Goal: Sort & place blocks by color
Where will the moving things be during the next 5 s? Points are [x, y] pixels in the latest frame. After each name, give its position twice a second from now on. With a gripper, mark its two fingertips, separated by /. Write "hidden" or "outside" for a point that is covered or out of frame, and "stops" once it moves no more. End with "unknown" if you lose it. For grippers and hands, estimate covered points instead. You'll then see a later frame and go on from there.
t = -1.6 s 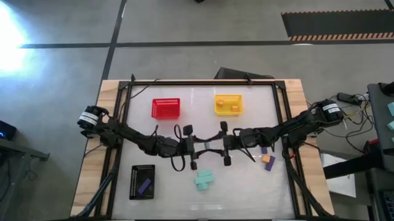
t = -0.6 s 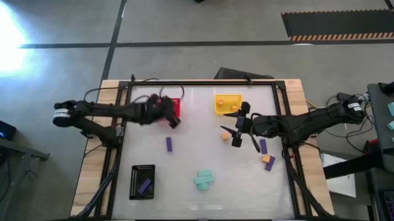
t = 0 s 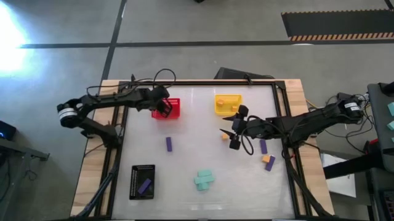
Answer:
robot's left gripper: [160, 102]/[163, 105] [160, 102]/[167, 107] [183, 113]/[187, 121] [190, 123]/[193, 133] stops
robot's right gripper: [220, 129]/[223, 119] [220, 129]/[223, 120] [221, 141]/[224, 134] [235, 145]/[235, 137] [225, 141]/[226, 133] [224, 141]/[224, 134] [225, 139]/[225, 135] [223, 121]/[223, 116] [229, 103]/[230, 99] stops

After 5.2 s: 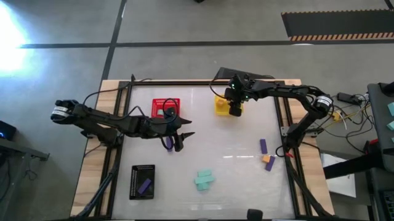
robot's left gripper: [192, 122]/[194, 131] [192, 122]/[194, 131] [193, 124]/[196, 133] [189, 129]/[193, 137] [172, 137]/[177, 141] [167, 142]/[171, 144] [167, 142]/[173, 145] [166, 141]/[174, 144] [166, 142]/[174, 145] [165, 142]/[173, 145] [169, 143]/[173, 144]
robot's right gripper: [229, 103]/[230, 99] [229, 103]/[230, 98] [229, 103]/[230, 97] [229, 106]/[231, 100] [224, 118]/[225, 112] [215, 130]/[215, 123] stops

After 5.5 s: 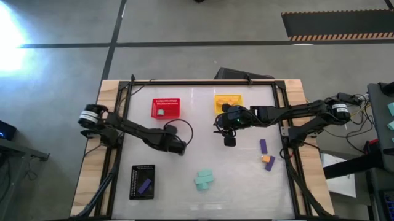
robot's left gripper: [171, 141]/[175, 143] [166, 167]/[166, 171] [143, 182]/[145, 185] [140, 180]/[144, 184] [145, 175]/[148, 180] [160, 164]/[161, 170] [163, 158]/[164, 164] [165, 155]/[165, 161] [165, 155]/[165, 161] [165, 155]/[166, 162] [168, 149]/[169, 156]
robot's right gripper: [214, 131]/[214, 125] [214, 131]/[214, 126] [214, 131]/[214, 126] [214, 131]/[214, 126] [218, 145]/[218, 141] [247, 150]/[249, 147] [263, 153]/[268, 150] [266, 161]/[270, 156] [266, 162]/[269, 157] [267, 163]/[269, 158] [264, 160]/[265, 160]

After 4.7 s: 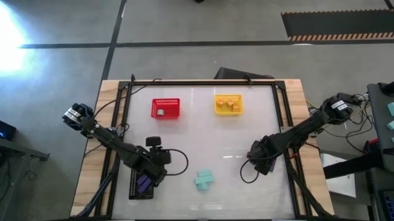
robot's left gripper: [166, 154]/[166, 161] [169, 145]/[170, 151] [169, 143]/[171, 149] [169, 143]/[170, 149] [170, 140]/[172, 145] [173, 123]/[176, 128] [172, 119]/[174, 123] [172, 119]/[174, 123] [174, 123]/[175, 128] [184, 140]/[185, 145] [199, 159]/[199, 165]
robot's right gripper: [267, 162]/[269, 159] [258, 157]/[258, 157] [260, 158]/[262, 156] [257, 162]/[264, 155] [258, 161]/[261, 158] [232, 140]/[234, 137] [229, 99]/[233, 98] [225, 107]/[228, 105] [222, 108]/[229, 102] [222, 126]/[226, 120] [221, 131]/[221, 129]

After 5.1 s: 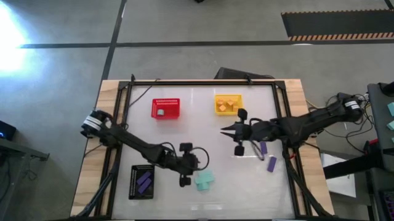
teal block: [204, 173] [204, 173] [203, 171] [201, 167] [200, 165] [199, 163] [198, 161] hidden hidden hidden hidden
robot's left gripper: [200, 164]/[200, 169] [204, 173]/[204, 173] [201, 165]/[201, 165] [200, 164]/[200, 168] [199, 160]/[200, 172] [198, 160]/[198, 164] [188, 146]/[189, 151] [163, 105]/[166, 109] [162, 103]/[165, 106] [165, 101]/[169, 106] [180, 119]/[183, 125]
robot's right gripper: [221, 132]/[221, 130] [225, 135]/[225, 135] [225, 135]/[225, 135] [225, 135]/[225, 135] [226, 135]/[226, 135] stops

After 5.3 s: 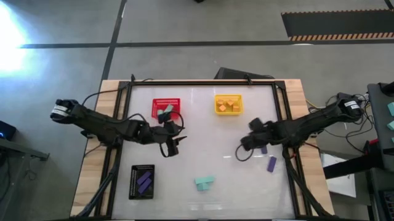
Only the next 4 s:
purple block: [263, 146] [263, 146] hidden hidden hidden hidden hidden [206, 154] [206, 147]
robot's left gripper: [185, 128]/[186, 135] [184, 128]/[186, 135] [184, 128]/[186, 135] [184, 129]/[186, 136] [184, 129]/[186, 136] [190, 132]/[192, 139] [200, 140]/[201, 147] [203, 143]/[204, 151] [202, 142]/[203, 153]
robot's right gripper: [248, 135]/[248, 135] [263, 140]/[263, 140] [260, 147]/[265, 145] [260, 150]/[266, 147] [258, 150]/[261, 149] [242, 145]/[244, 143] [211, 153]/[210, 149] [205, 155]/[205, 151] [206, 149]/[206, 145]

